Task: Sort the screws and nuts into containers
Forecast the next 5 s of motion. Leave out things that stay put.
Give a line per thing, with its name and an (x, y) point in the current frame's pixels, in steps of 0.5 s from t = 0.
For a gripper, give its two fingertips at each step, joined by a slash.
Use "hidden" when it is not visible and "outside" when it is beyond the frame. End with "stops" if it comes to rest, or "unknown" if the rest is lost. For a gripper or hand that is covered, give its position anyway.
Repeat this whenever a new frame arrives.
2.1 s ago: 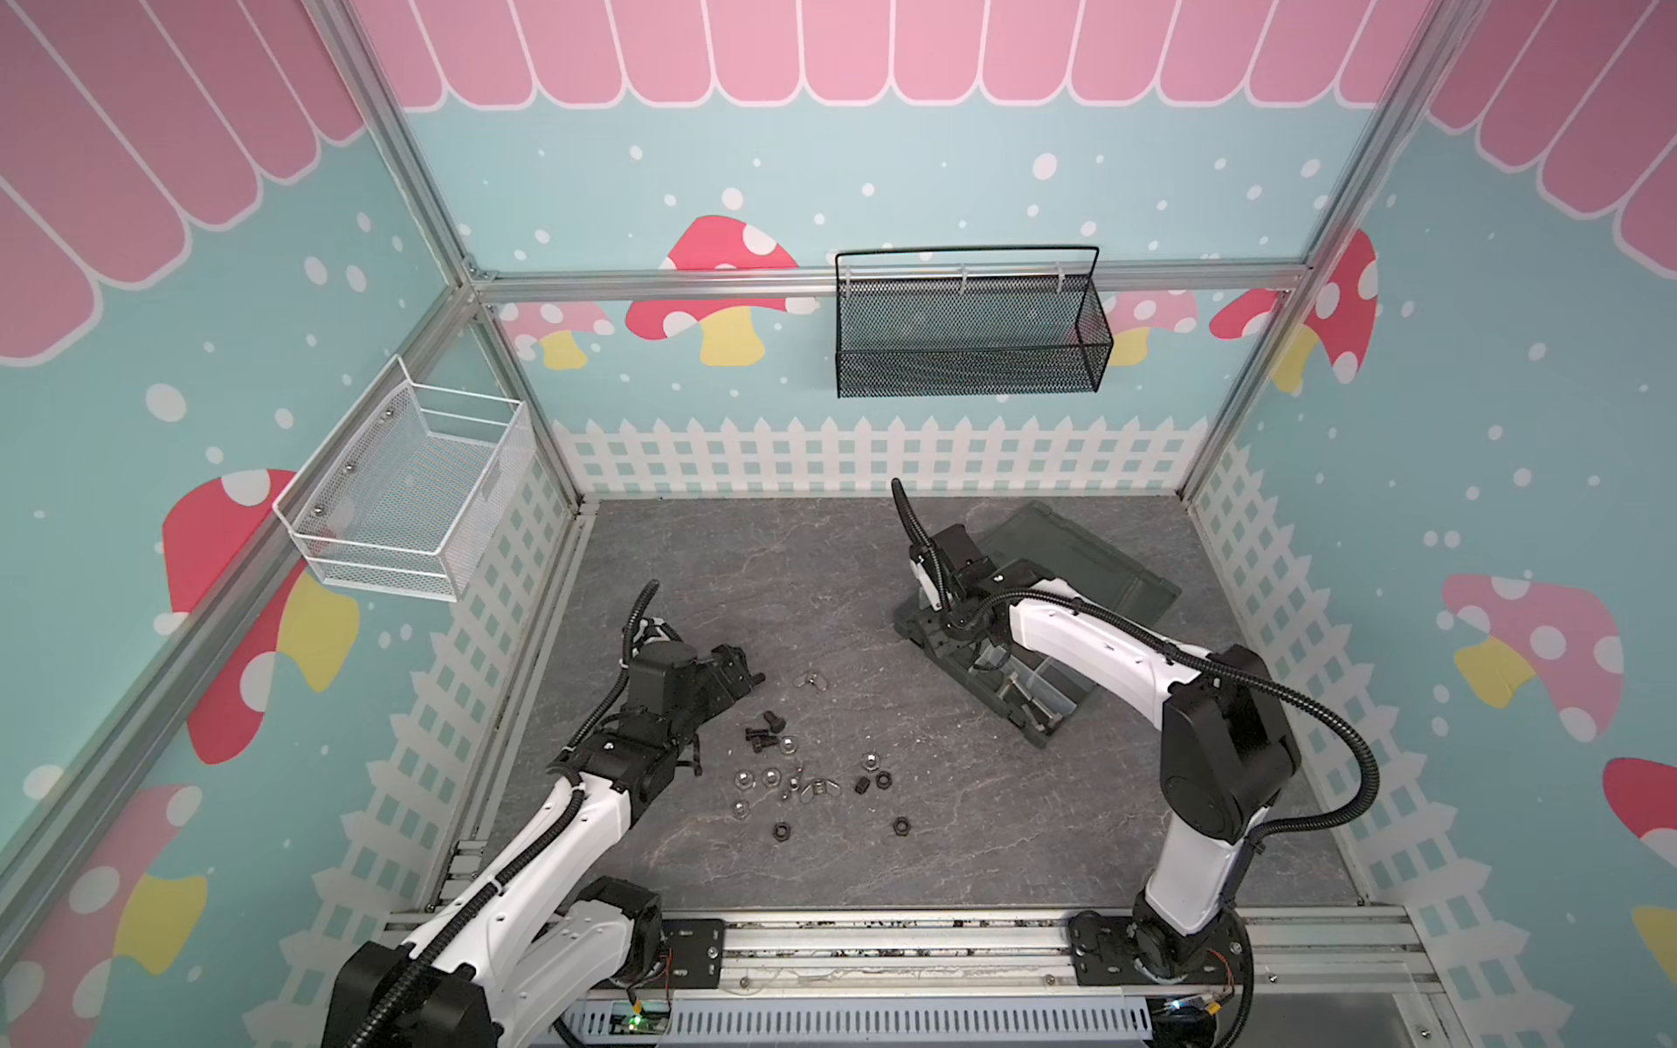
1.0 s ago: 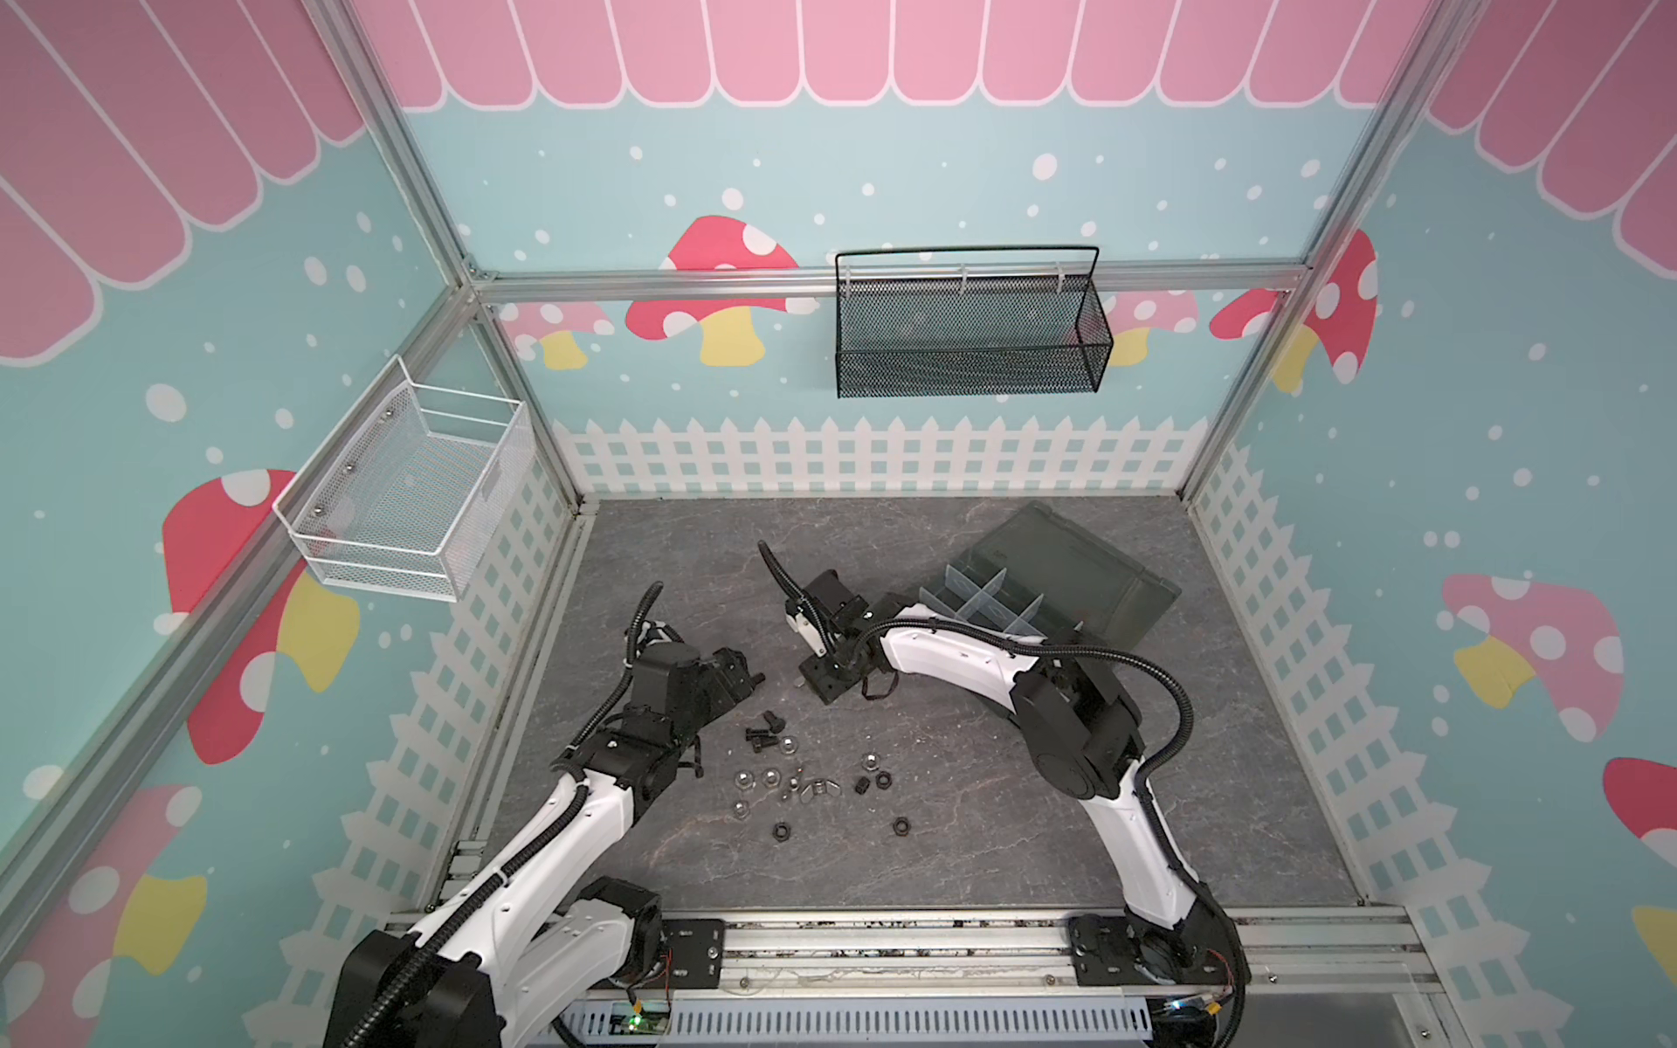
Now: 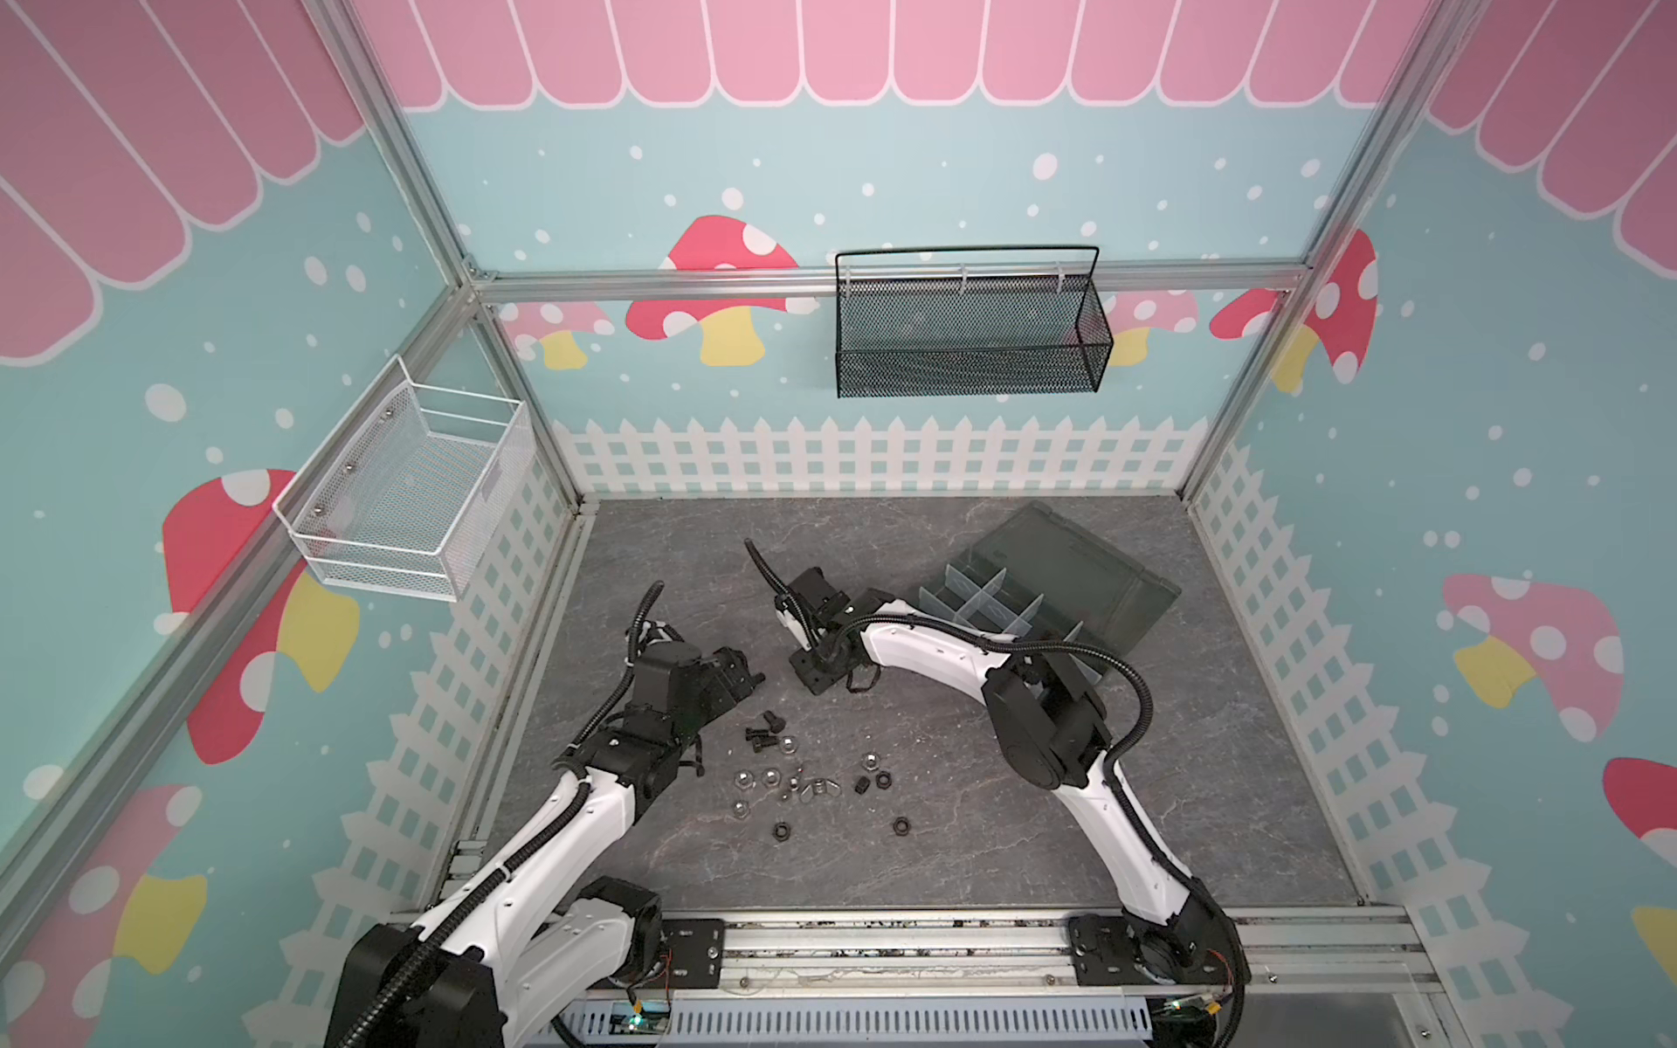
robot's right gripper: (805, 678)/(825, 663) (811, 675)/(819, 669) (823, 682)/(830, 677) (863, 662)/(871, 657) (949, 640)/(958, 637) (961, 638)/(970, 635) (958, 643)/(971, 638) (953, 644)/(974, 637) (900, 666)/(926, 655) (820, 740)/(845, 723) (780, 763)/(811, 738)

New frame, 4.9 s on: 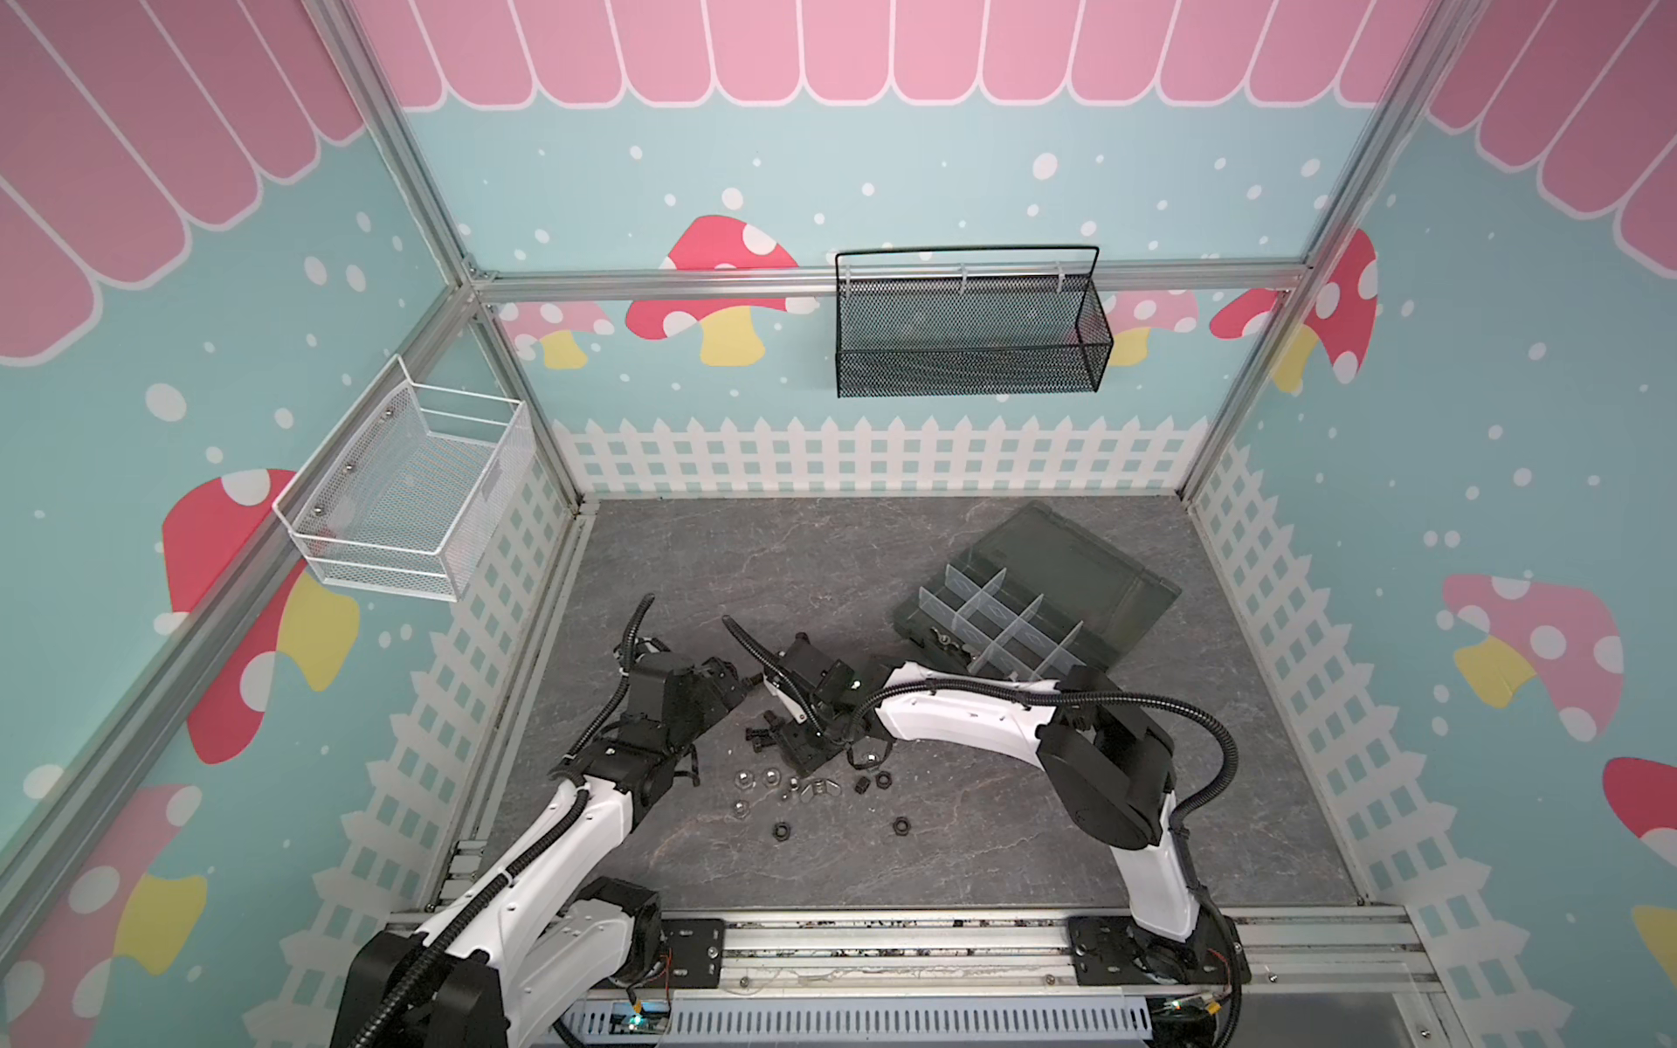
robot's right gripper: (785, 759)/(816, 736) (779, 785)/(811, 755) (796, 790)/(822, 762) (794, 778)/(806, 765) (793, 768)/(794, 767) (802, 748)/(803, 747) (884, 646)/(885, 646) (934, 599)/(936, 599) (926, 613)/(927, 612) (918, 610)/(927, 605) (919, 603)/(939, 595)

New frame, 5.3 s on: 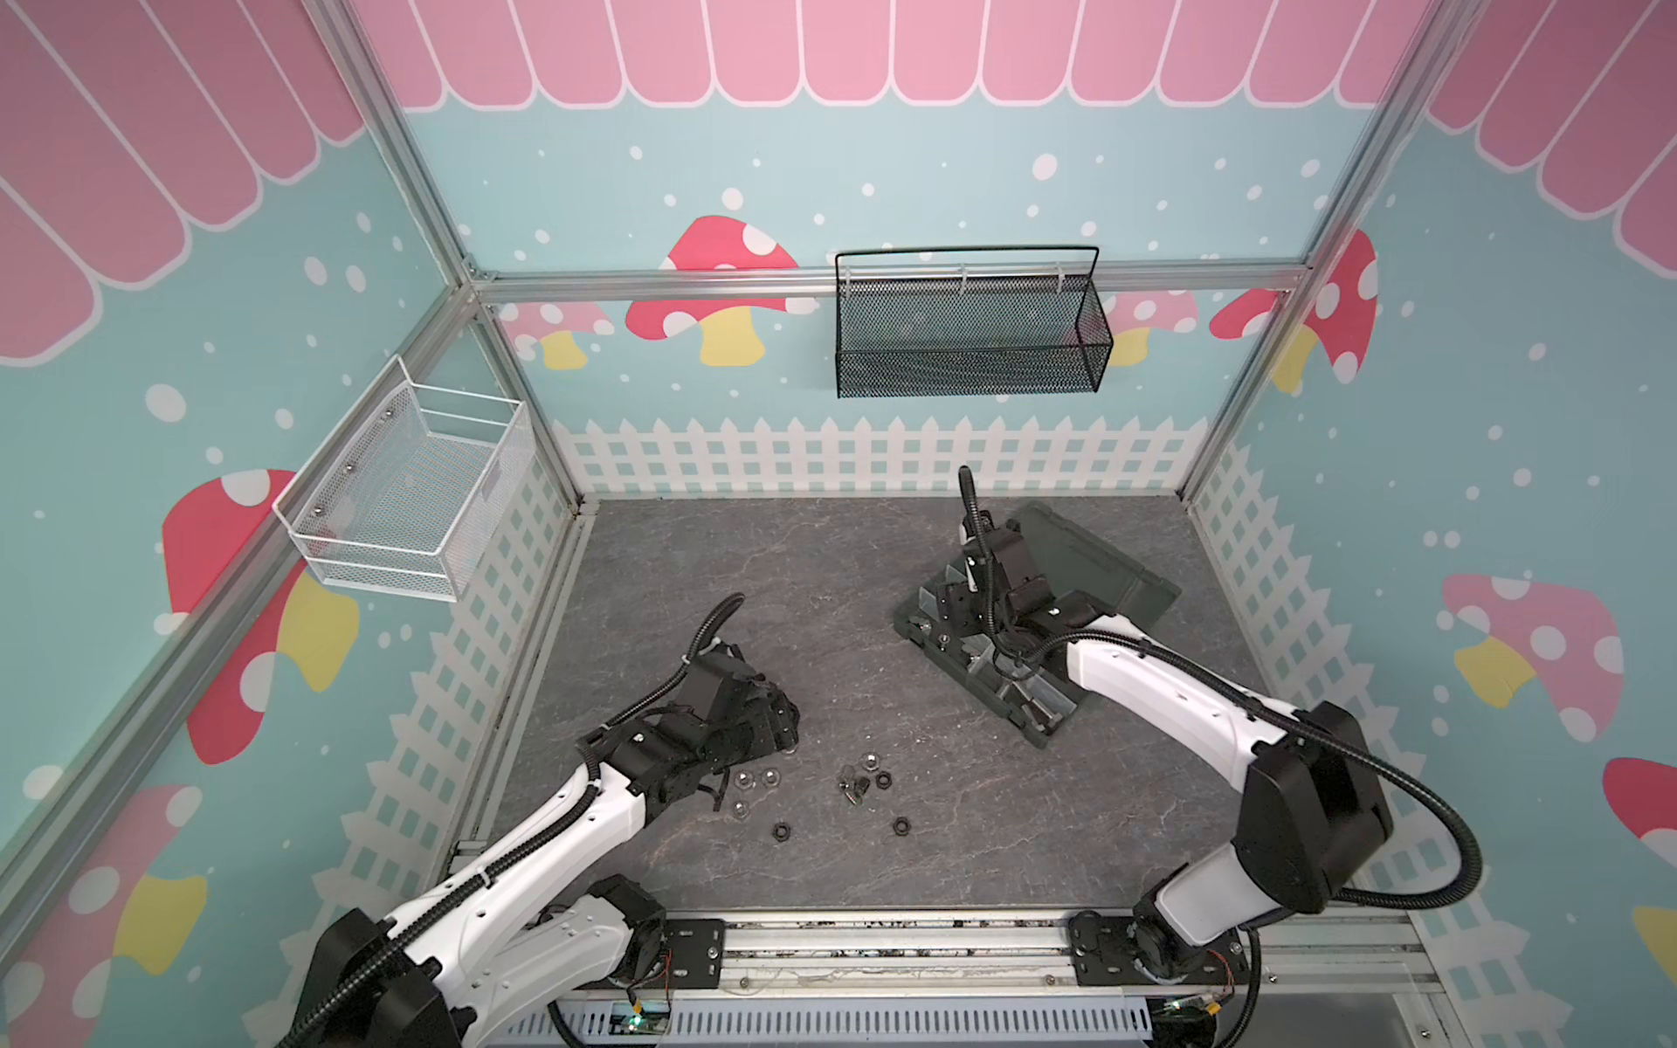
robot's left gripper: (741, 732)/(796, 715) (801, 782)/(850, 784) (824, 788)/(861, 793) (832, 791)/(857, 795) (835, 784)/(857, 788) (833, 784)/(843, 786) (841, 746)/(850, 748) (902, 648)/(911, 649) (948, 632)/(956, 633) (956, 642)/(966, 644) (952, 642)/(972, 645)
robot's right gripper: (942, 596)/(996, 585) (983, 616)/(1051, 617) (993, 620)/(1060, 626) (993, 619)/(1061, 626) (993, 620)/(1060, 627) (993, 622)/(1060, 630) (999, 621)/(1066, 630) (1014, 621)/(1082, 635) stops

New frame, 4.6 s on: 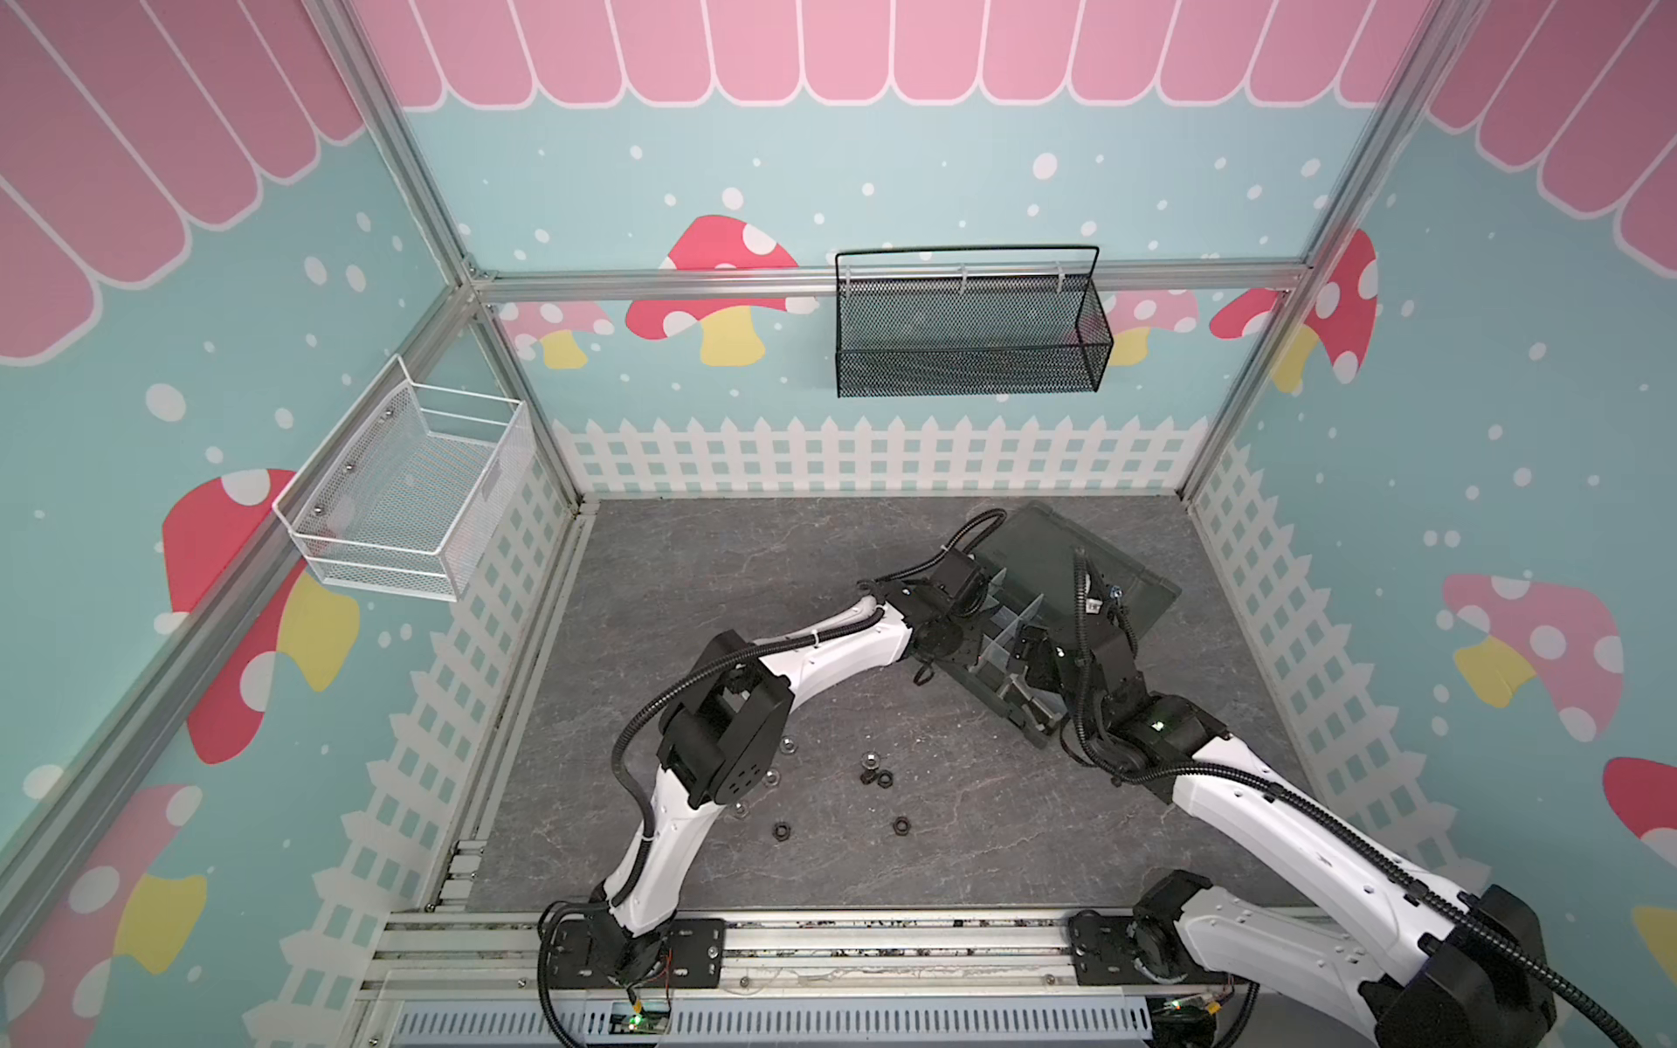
robot's left gripper: (955, 643)/(968, 645) (951, 640)/(972, 644) (849, 614)/(894, 614) (743, 649)/(793, 649) (726, 668)/(768, 672) (726, 677)/(762, 680) (735, 677)/(761, 678) (743, 682)/(763, 681) (748, 682)/(759, 681) (792, 682)/(803, 682) (901, 611)/(912, 611)

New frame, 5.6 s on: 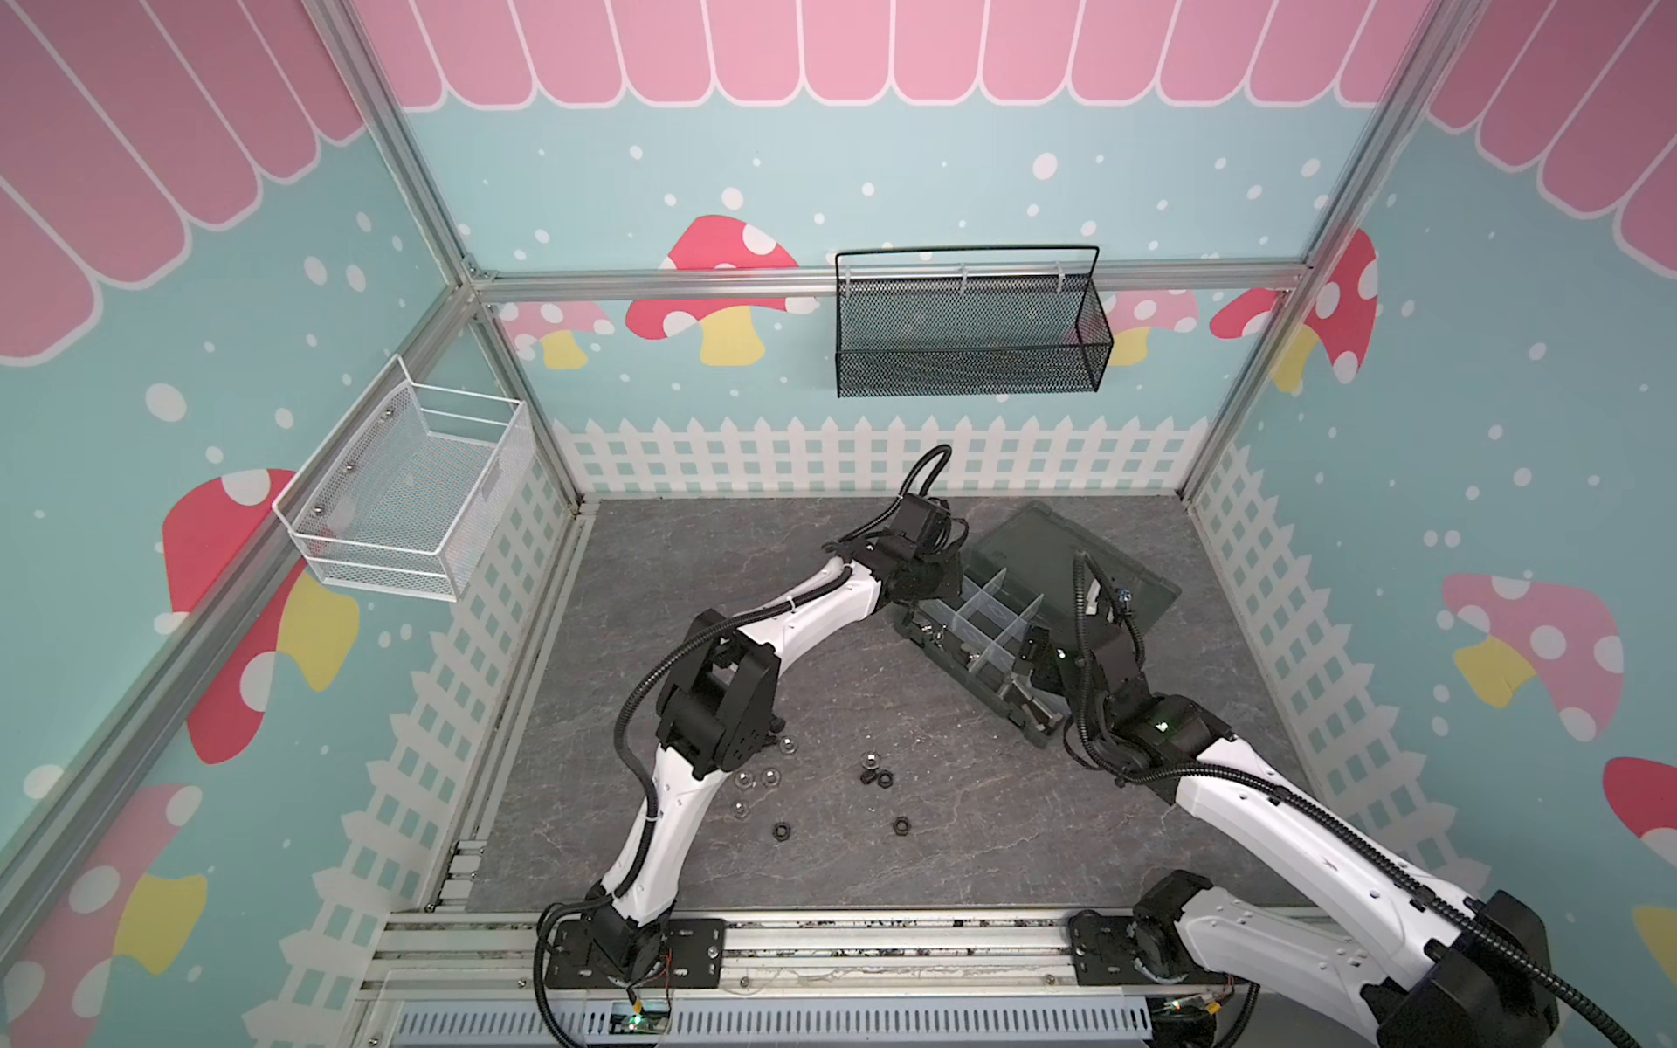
robot's left gripper: (949, 578)/(959, 577) (951, 577)/(968, 576) (938, 581)/(965, 580) (856, 599)/(896, 598) (753, 688)/(798, 678) (758, 708)/(794, 701) (763, 724)/(791, 716) (768, 718)/(791, 711) stops

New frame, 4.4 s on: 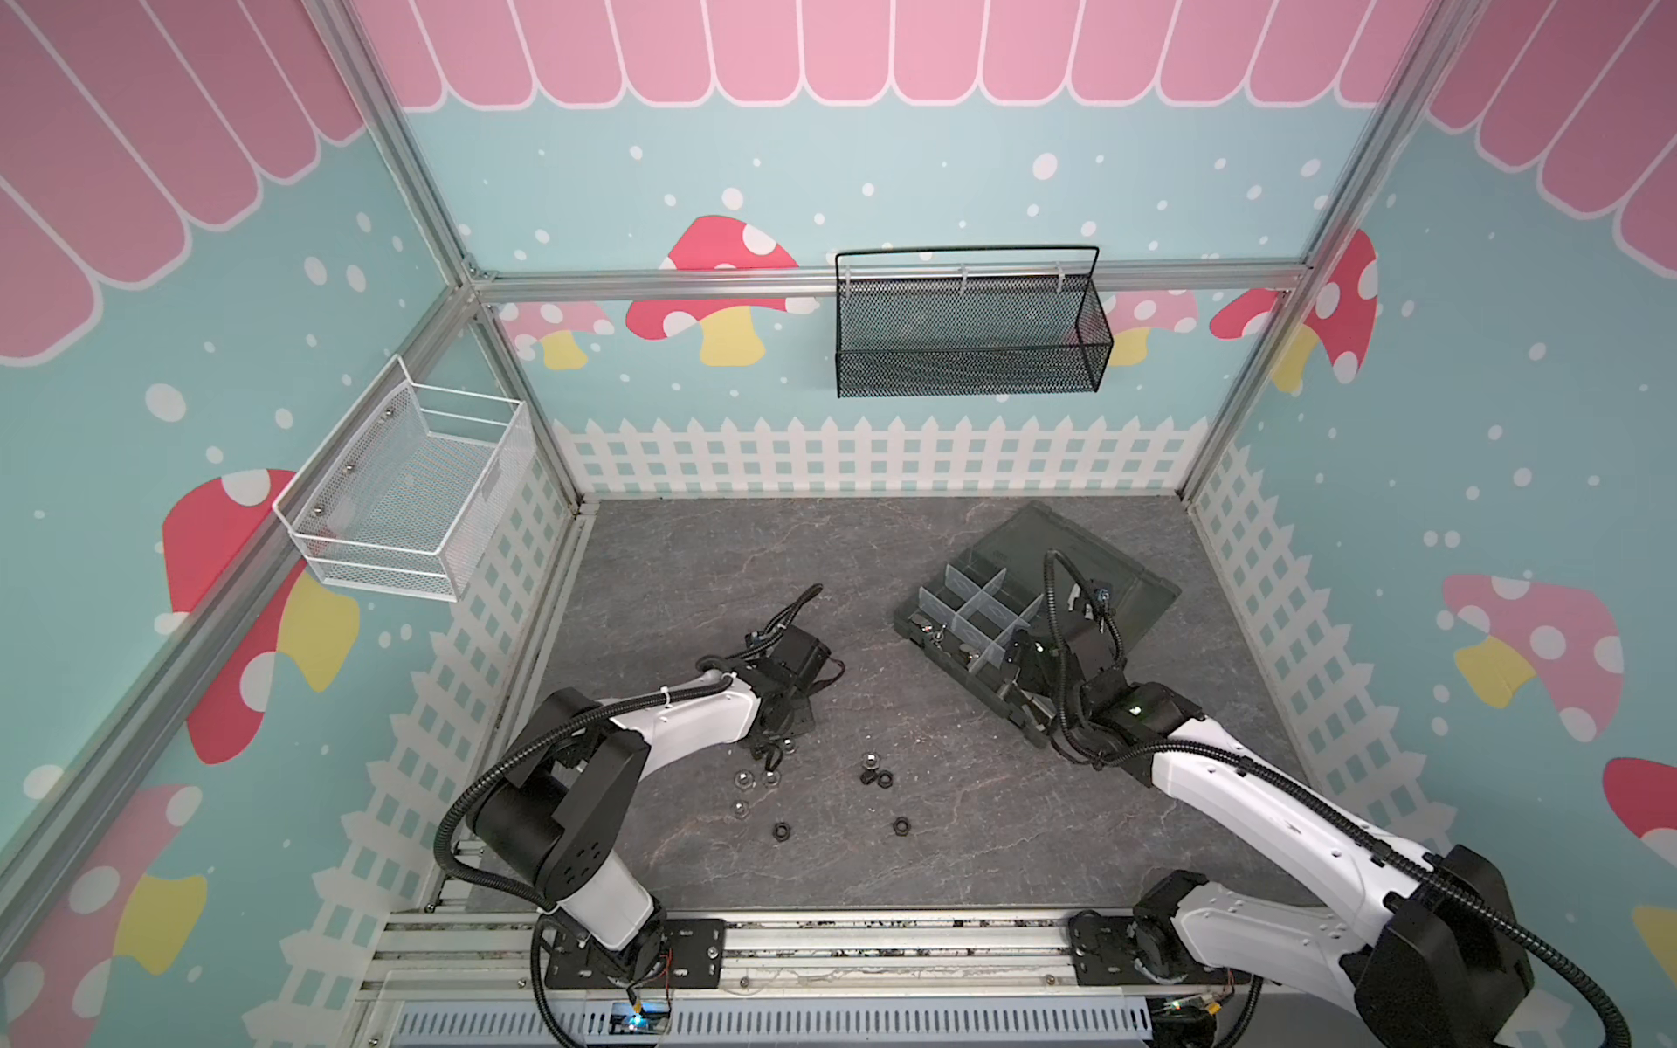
robot's left gripper: (771, 725)/(790, 720) (776, 724)/(789, 721) (852, 632)/(864, 630) (932, 580)/(943, 579) (950, 583)/(965, 582) (944, 586)/(968, 583) (886, 590)/(931, 585) (762, 679)/(827, 660) (706, 743)/(755, 711) (738, 751)/(775, 726) (742, 757)/(776, 733)

